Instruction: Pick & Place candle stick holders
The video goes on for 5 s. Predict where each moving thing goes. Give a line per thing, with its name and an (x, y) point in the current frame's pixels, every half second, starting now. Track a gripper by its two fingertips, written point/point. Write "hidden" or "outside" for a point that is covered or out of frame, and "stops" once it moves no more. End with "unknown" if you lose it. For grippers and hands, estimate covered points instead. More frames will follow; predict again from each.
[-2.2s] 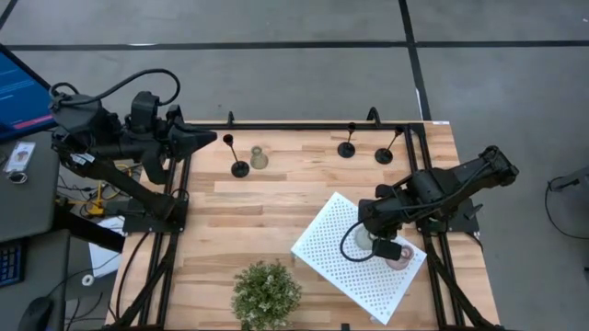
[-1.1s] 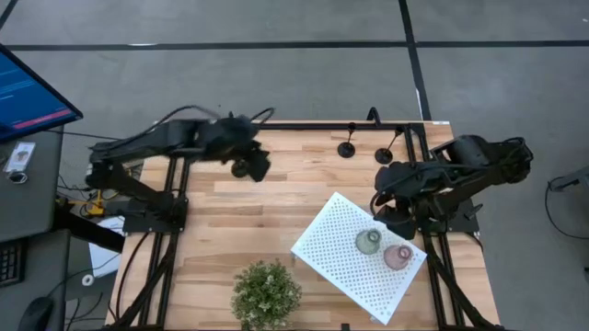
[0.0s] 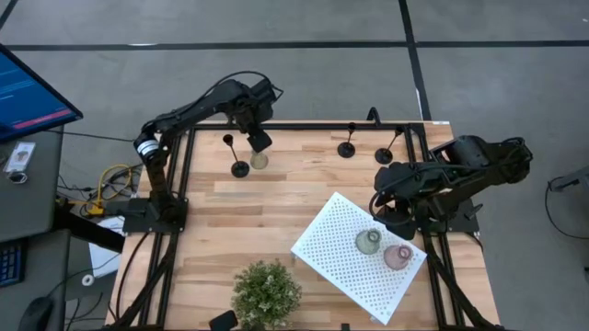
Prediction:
amber glass candle holder: (259, 158) (259, 158) (259, 158) (259, 158) (259, 158) (258, 159) (258, 160) hidden (275, 167) (284, 174) (288, 164)
robot's left gripper: (252, 134)/(257, 141) (253, 135)/(258, 144) (251, 135)/(256, 145) (247, 137)/(252, 147) (251, 139)/(256, 149) (249, 145)/(254, 154) (255, 152)/(256, 153) (258, 145)/(258, 146) (266, 161)/(266, 162) (271, 169)/(272, 170) (280, 159)/(281, 159)
robot's right gripper: (375, 219)/(375, 206) (374, 219)/(375, 206) (373, 217)/(375, 205) (373, 215)/(374, 203) (373, 215)/(374, 203) (373, 215)/(374, 203) (373, 215)/(374, 203) (373, 215)/(374, 203) (342, 194)/(343, 178) (290, 189)/(292, 166) (281, 173)/(287, 151)

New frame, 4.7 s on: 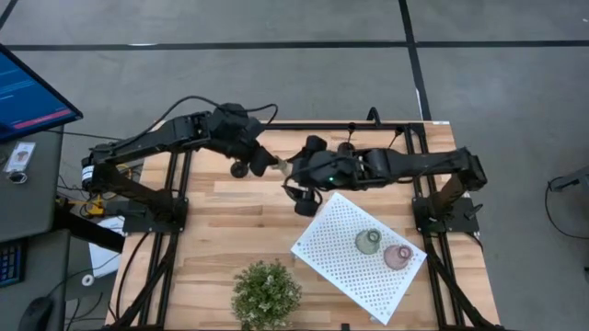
amber glass candle holder: (287, 169) (289, 161) (290, 160) (290, 160) (296, 163) (336, 182) (351, 200) (352, 204) (350, 203) (344, 207) (342, 209)
robot's left gripper: (276, 162)/(277, 163) (282, 157)/(283, 157) (283, 156)/(283, 156) (284, 156)/(285, 156) (281, 151)/(287, 156) (264, 128)/(267, 134) (256, 117)/(259, 122) (258, 116)/(262, 120) stops
robot's right gripper: (283, 183)/(287, 161) (280, 174)/(286, 152) (284, 165)/(288, 153) (286, 163)/(288, 155) (292, 166)/(294, 158) (334, 180)/(335, 172) (346, 203)/(345, 196) (349, 207)/(345, 200) (350, 206)/(346, 199) (342, 211)/(337, 205) (341, 212)/(336, 207)

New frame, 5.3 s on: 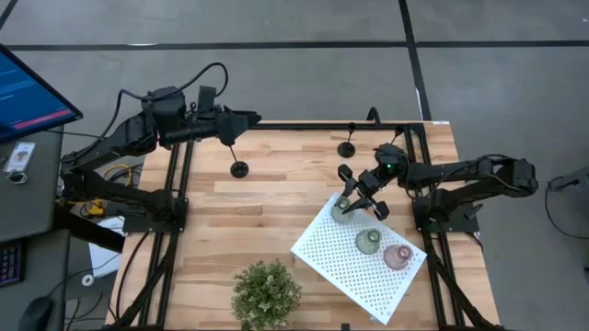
robot's left gripper: (257, 113)/(261, 117) (257, 113)/(261, 117) (257, 113)/(261, 117) (257, 113)/(261, 117) (275, 127)/(279, 131) (300, 149)/(301, 149) (313, 176)/(313, 176) (324, 185)/(324, 185) (331, 194)/(331, 194) (335, 194)/(335, 194) (337, 199)/(337, 199)
robot's right gripper: (340, 212)/(335, 206) (341, 213)/(334, 206) (340, 214)/(331, 202) (346, 212)/(336, 198) (365, 195)/(356, 180) (399, 165)/(399, 164) (395, 162)/(395, 162) (395, 148)/(395, 148) stops

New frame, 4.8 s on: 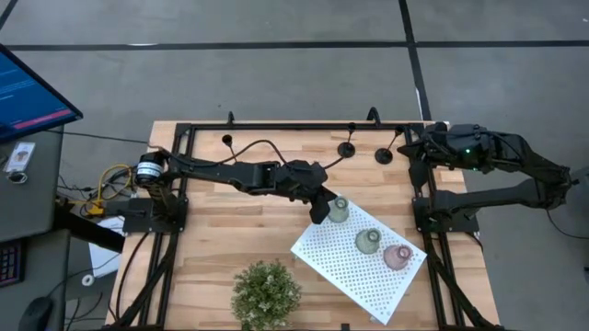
black metal candlestick: (388, 148) (388, 148) (388, 148) (388, 148) (388, 148) (388, 148) (388, 148) (388, 148) (388, 148) (399, 111) (374, 161)
robot's left gripper: (337, 198)/(337, 198) (337, 204)/(337, 204) (329, 194)/(329, 195) (288, 141)/(290, 147) (268, 128)/(272, 139) (268, 130)/(272, 141) (268, 130)/(272, 140) (267, 128)/(272, 137) (267, 125)/(271, 132) (259, 121)/(263, 128) (254, 119)/(257, 126)
robot's right gripper: (397, 149)/(397, 149) (398, 150)/(398, 150) (403, 139)/(403, 139) (395, 134)/(408, 126) (389, 129)/(411, 122) (391, 130)/(411, 125) (384, 143)/(402, 139) (382, 140)/(395, 137) (387, 140)/(388, 140) (407, 99)/(407, 99) (392, 139)/(392, 138)

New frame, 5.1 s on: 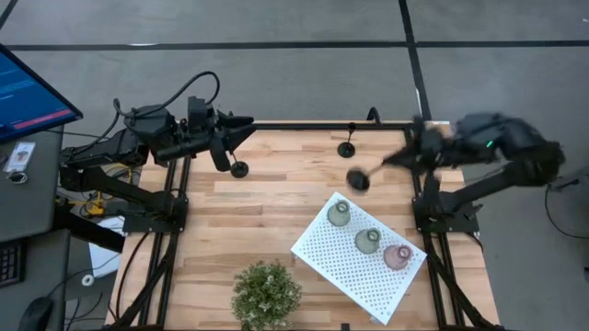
black metal candlestick: (368, 174) (377, 247) (383, 269) (387, 278) (389, 284) (388, 286) stops
robot's right gripper: (383, 161)/(383, 161) (382, 245)/(382, 244) (388, 274)/(388, 274) (388, 281)/(388, 280) (386, 284)/(386, 283) (385, 287)/(385, 286) (386, 286)/(386, 285) (384, 286)/(384, 285) (384, 290)/(385, 280) (384, 297)/(386, 275) (394, 301)/(396, 280)

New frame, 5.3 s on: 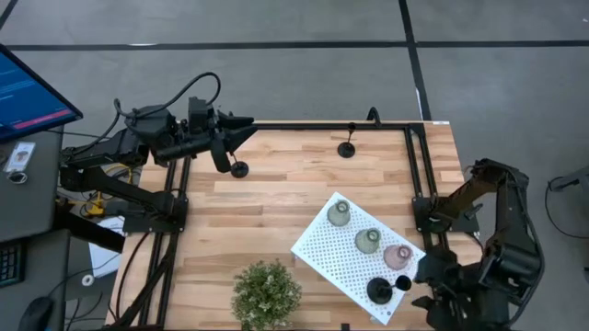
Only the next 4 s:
black metal candlestick: (236, 160) (236, 160) (236, 160) (236, 160) (236, 160) (236, 160) (236, 160) (240, 159) (260, 154)
robot's left gripper: (254, 119)/(257, 127) (241, 124)/(251, 133) (228, 131)/(239, 139) (212, 149)/(222, 156) (213, 158)/(224, 166) (229, 164)/(240, 172) (231, 153)/(242, 158) (237, 147)/(238, 148) (249, 138)/(249, 138)
robot's right gripper: (414, 304)/(416, 284) (432, 274)/(436, 258) (433, 251)/(439, 239) (425, 219)/(429, 211) (420, 166)/(422, 160) (422, 148)/(427, 141) (423, 147)/(427, 140) (423, 147)/(427, 140) (417, 154)/(423, 145)

